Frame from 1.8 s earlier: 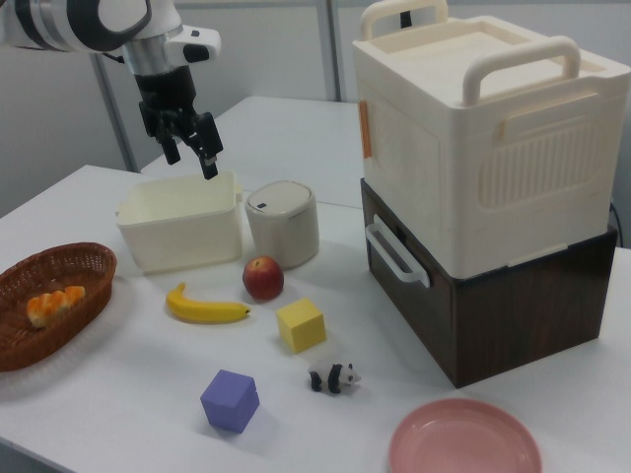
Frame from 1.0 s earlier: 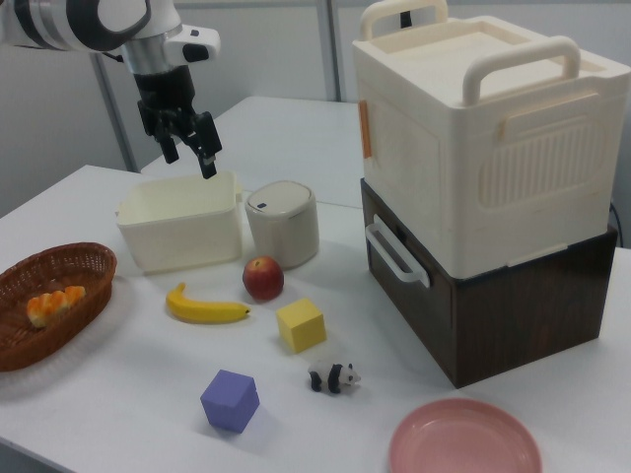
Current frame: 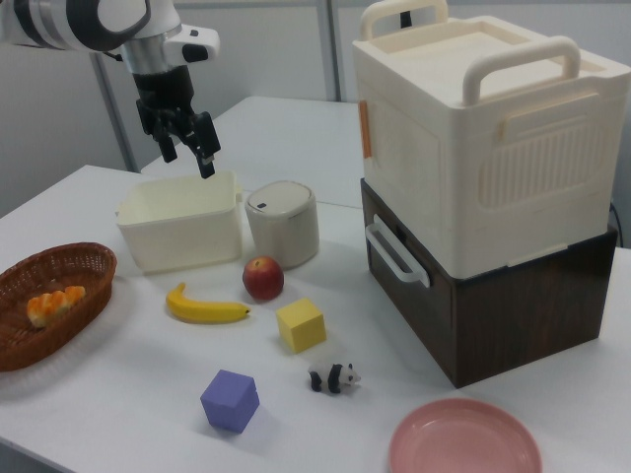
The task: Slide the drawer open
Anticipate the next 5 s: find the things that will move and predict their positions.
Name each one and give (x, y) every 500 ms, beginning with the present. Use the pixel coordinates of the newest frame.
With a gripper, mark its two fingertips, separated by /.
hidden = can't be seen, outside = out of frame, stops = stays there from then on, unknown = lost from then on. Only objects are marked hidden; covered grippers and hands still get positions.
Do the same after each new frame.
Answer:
gripper: (207, 176)/(172, 162) (207, 176)/(172, 162) (207, 176)/(172, 162) (206, 176)/(171, 162) (216, 178)/(173, 169) (241, 177)/(186, 184) (265, 178)/(212, 192) (289, 193)/(236, 214) (311, 209)/(260, 232) (333, 217)/(286, 242) (350, 219)/(304, 246)

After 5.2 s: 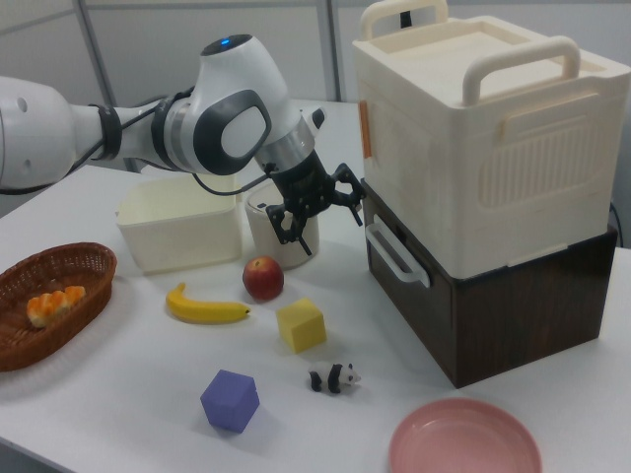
gripper: (357, 223)/(311, 251) (368, 227)/(322, 255) (374, 236)/(329, 264) (381, 239)/(336, 267) (388, 242)/(344, 270) (390, 245)/(346, 273) (391, 252)/(347, 280) (385, 262)/(364, 276) (383, 264)/(367, 274) (380, 266)/(370, 272) (379, 264)/(370, 270)

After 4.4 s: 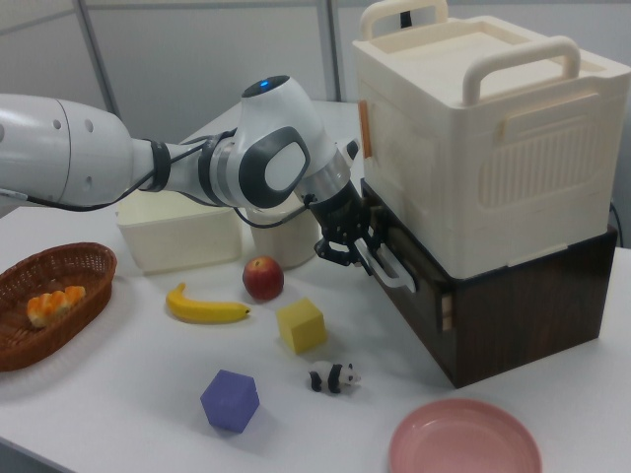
wooden drawer with white handle: (439, 250) (437, 251) (436, 251) (430, 253) (412, 259) (393, 265) (377, 269) (368, 271) stops
gripper: (380, 266)/(370, 272) (380, 266)/(371, 272) (373, 262)/(367, 267) (371, 263)/(365, 267) (349, 271)/(343, 274) (328, 278)/(322, 281) (316, 280)/(310, 284) (303, 283)/(297, 286) (301, 283)/(295, 287) (297, 266)/(268, 282) (305, 233)/(260, 260)

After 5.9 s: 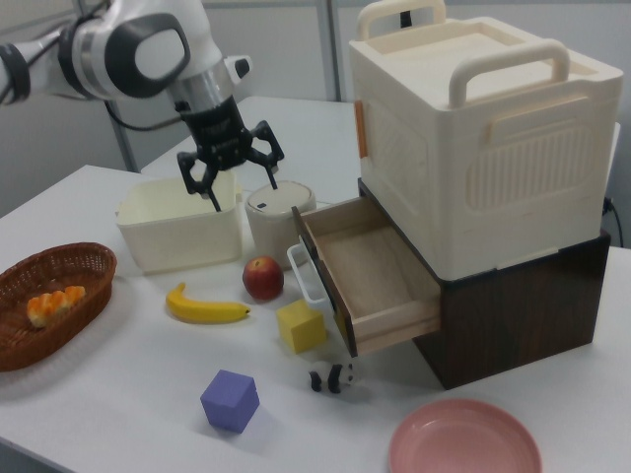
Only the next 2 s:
gripper: (271, 187)/(220, 208) (248, 187)/(197, 193) (226, 197)/(187, 188) (225, 196)/(189, 183) (221, 192)/(185, 178)

